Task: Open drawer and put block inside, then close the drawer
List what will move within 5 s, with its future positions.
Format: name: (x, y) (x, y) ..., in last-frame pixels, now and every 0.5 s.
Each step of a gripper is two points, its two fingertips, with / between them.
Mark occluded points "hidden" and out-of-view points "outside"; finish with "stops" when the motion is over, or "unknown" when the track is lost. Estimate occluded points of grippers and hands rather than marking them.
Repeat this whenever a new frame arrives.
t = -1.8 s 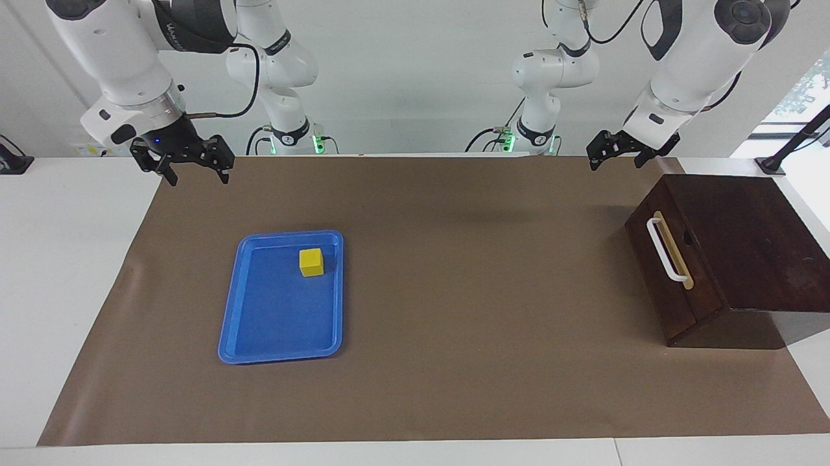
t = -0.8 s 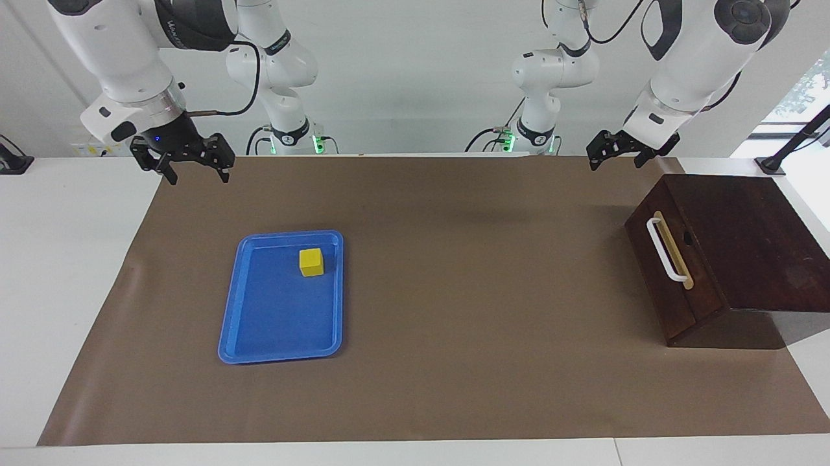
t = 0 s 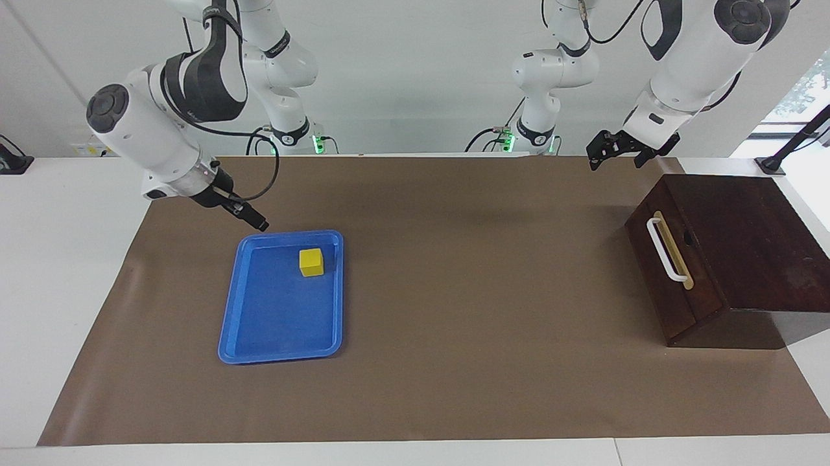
yellow block: (311, 261) (311, 261) (311, 261) (311, 261) (311, 261) (312, 263) (314, 265) (316, 267) (341, 263) (372, 253) (425, 234)
robot's right gripper: (237, 208)/(264, 226) (272, 231)/(282, 258) (293, 249)/(298, 279) (298, 253)/(302, 283) (302, 252)/(307, 282) (304, 252)/(308, 282) (309, 258)/(312, 276) (310, 260)/(313, 277) (330, 256)/(333, 275) (393, 233)/(397, 253) (448, 217)/(451, 236)

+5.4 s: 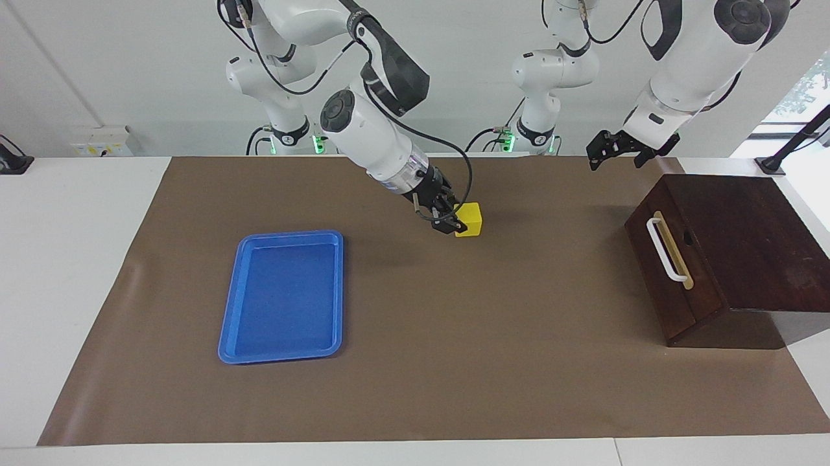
wooden drawer with white handle: (676, 256) (676, 256) (676, 256) (676, 256) (676, 256) (676, 256) (672, 256) (653, 255) stops
robot's left gripper: (595, 167)/(636, 164) (591, 165)/(632, 161) (572, 194)/(595, 171) (600, 223)/(638, 211) (619, 261)/(662, 255) (634, 264)/(677, 258) (601, 272)/(641, 265) (568, 274)/(608, 268) (571, 269)/(610, 261) (560, 254)/(585, 230) (523, 253)/(518, 220)

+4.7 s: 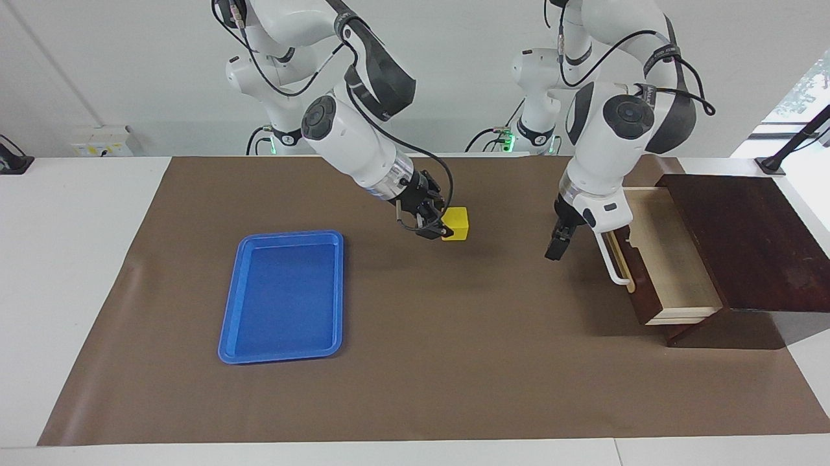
yellow block: (454, 224) (457, 221) (458, 220) (458, 219) (459, 219) (522, 221) (633, 223) (661, 225) (650, 225) stops
robot's left gripper: (554, 256)/(567, 226) (499, 246)/(493, 213) (472, 235)/(468, 203) (469, 233)/(466, 213) (469, 233)/(466, 214) (509, 240)/(504, 220) (654, 238)/(642, 217) (673, 239)/(662, 220) (658, 237)/(649, 218) (656, 238)/(647, 218) (666, 236)/(649, 205)
robot's right gripper: (448, 213)/(449, 233) (452, 210)/(454, 230) (453, 209)/(455, 229) (453, 207)/(455, 228) (452, 206)/(455, 229) (451, 197)/(455, 232) (432, 207)/(434, 243) (379, 222)/(385, 256) (303, 219)/(326, 243) (207, 209)/(248, 212) (172, 164)/(219, 162)

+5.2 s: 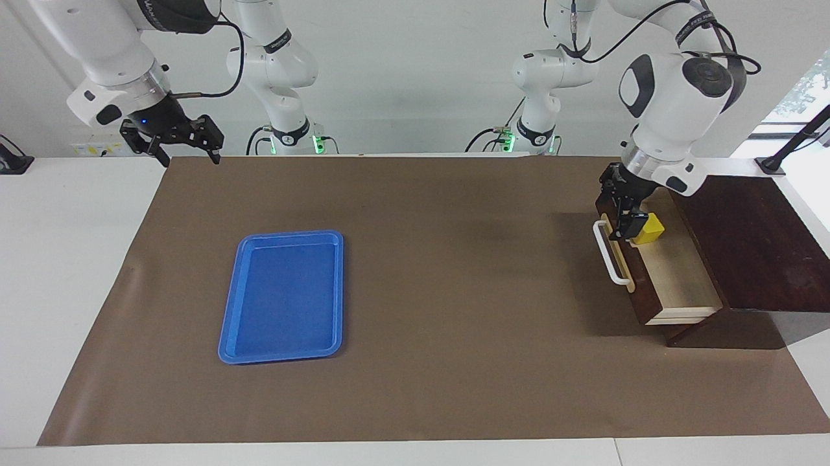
wooden drawer with white handle: (654, 255) (654, 255) (659, 255) (668, 256) (673, 256) stops
robot's left gripper: (622, 238)/(608, 205) (617, 247)/(604, 215) (636, 250)/(621, 219) (668, 250)/(652, 219) (684, 248)/(668, 217) (688, 246)/(673, 216) (649, 230)/(650, 199) (618, 208)/(650, 192) (614, 197)/(655, 193) (608, 193)/(650, 192) (610, 187)/(653, 188)
robot's right gripper: (169, 163)/(215, 160) (170, 165)/(216, 162) (164, 163)/(211, 161) (160, 170)/(208, 168) (161, 176)/(209, 175) stops

